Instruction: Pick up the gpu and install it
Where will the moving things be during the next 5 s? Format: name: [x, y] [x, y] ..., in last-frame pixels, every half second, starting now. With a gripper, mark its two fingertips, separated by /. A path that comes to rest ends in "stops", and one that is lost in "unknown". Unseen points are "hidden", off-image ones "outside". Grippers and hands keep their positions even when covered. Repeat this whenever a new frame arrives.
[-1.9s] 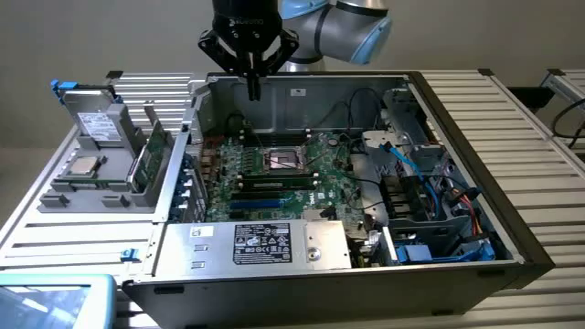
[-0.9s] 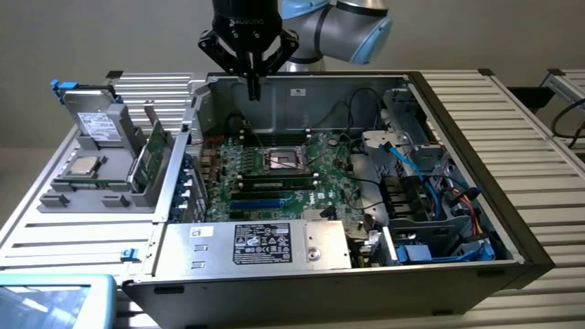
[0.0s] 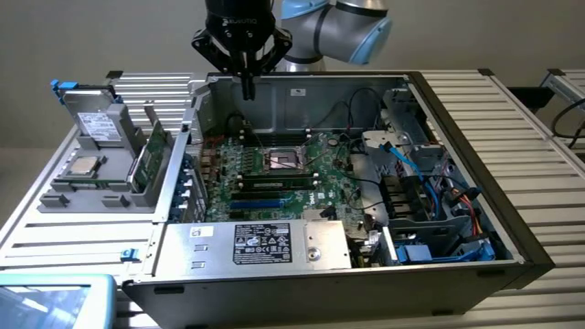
gripper: [249, 95]/[248, 95] [238, 93]/[237, 93] [224, 91]/[223, 91] [210, 89]/[209, 89] [196, 88]/[195, 88] [184, 87]/[183, 87] [170, 88]/[169, 88] [157, 89]/[156, 89] [145, 91]/[144, 91] [135, 95]/[134, 95] [129, 97]/[128, 97]

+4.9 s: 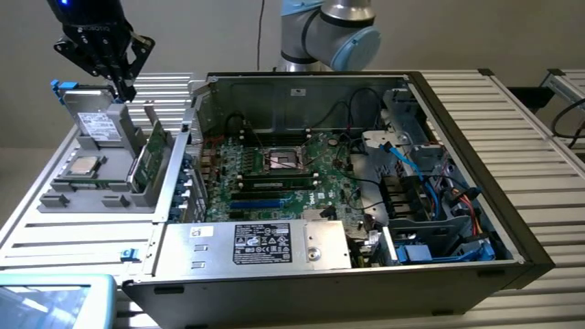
gripper: [130, 97]/[129, 97] [126, 99]/[125, 99] [122, 101]/[121, 101] [120, 102]/[119, 102] [120, 102]/[119, 102] [120, 102]/[119, 102] [120, 102]/[119, 102] [121, 102]/[117, 102] [128, 102]/[110, 102] [126, 105]/[104, 105] [123, 111]/[102, 111]

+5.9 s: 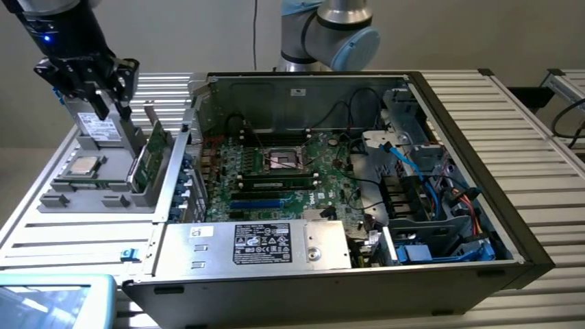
gripper: [126, 116]/[105, 115] [128, 121]/[107, 120] [130, 125]/[109, 125] [134, 130]/[113, 129] [136, 134]/[116, 133] [139, 136]/[119, 136] [139, 140]/[120, 140] [141, 143]/[122, 143] [142, 145]/[123, 145] [144, 147]/[125, 147] [146, 150]/[128, 150]

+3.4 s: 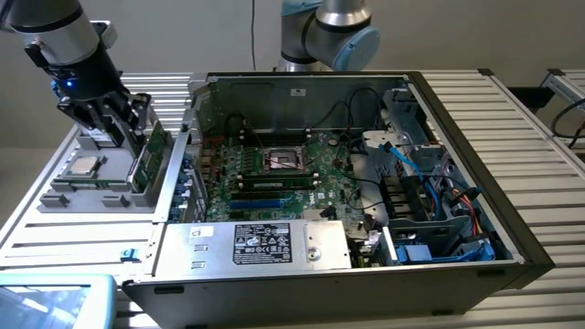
gripper: [140, 142]/[121, 142] [142, 145]/[123, 145] [143, 147]/[125, 147] [146, 150]/[127, 150] [148, 153]/[130, 153] [150, 155]/[132, 155] [151, 156]/[133, 156] [152, 157]/[134, 157] [154, 158]/[136, 158] [155, 160]/[138, 160] [156, 162]/[139, 162]

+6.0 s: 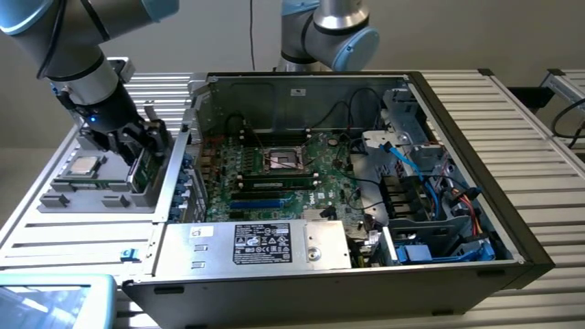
green graphics card: [148, 155] [148, 155] [148, 155] [148, 155] [146, 152] [144, 147] [139, 140] [135, 132] [131, 121] [128, 111] [126, 100]
gripper: [159, 162]/[135, 162] [161, 161]/[132, 161] [158, 162]/[136, 162] [154, 163]/[141, 163] [152, 162]/[142, 162] [148, 155]/[139, 155] [144, 146]/[134, 146] [140, 137]/[130, 137] [136, 128]/[125, 128] [132, 117]/[121, 117] [131, 106]/[120, 106]

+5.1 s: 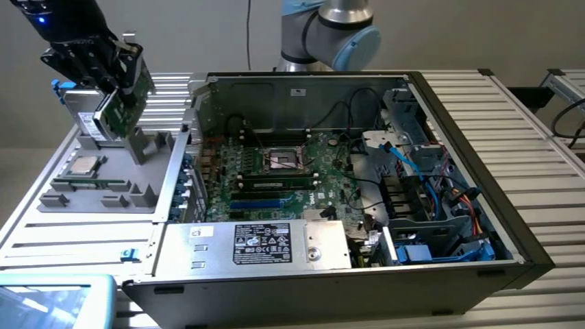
green graphics card: [125, 98] [129, 89] [133, 80] [137, 71] [141, 62] [153, 64] [165, 66] [177, 68] [189, 69] [204, 75] [218, 81]
gripper: [131, 104]/[119, 104] [130, 92]/[118, 92] [130, 78]/[118, 78] [136, 67]/[123, 67] [148, 63]/[136, 63] [164, 62]/[151, 62] [176, 63]/[163, 62] [186, 64]/[173, 64] [197, 68]/[184, 67] [214, 72]/[200, 72] [228, 78]/[215, 77]

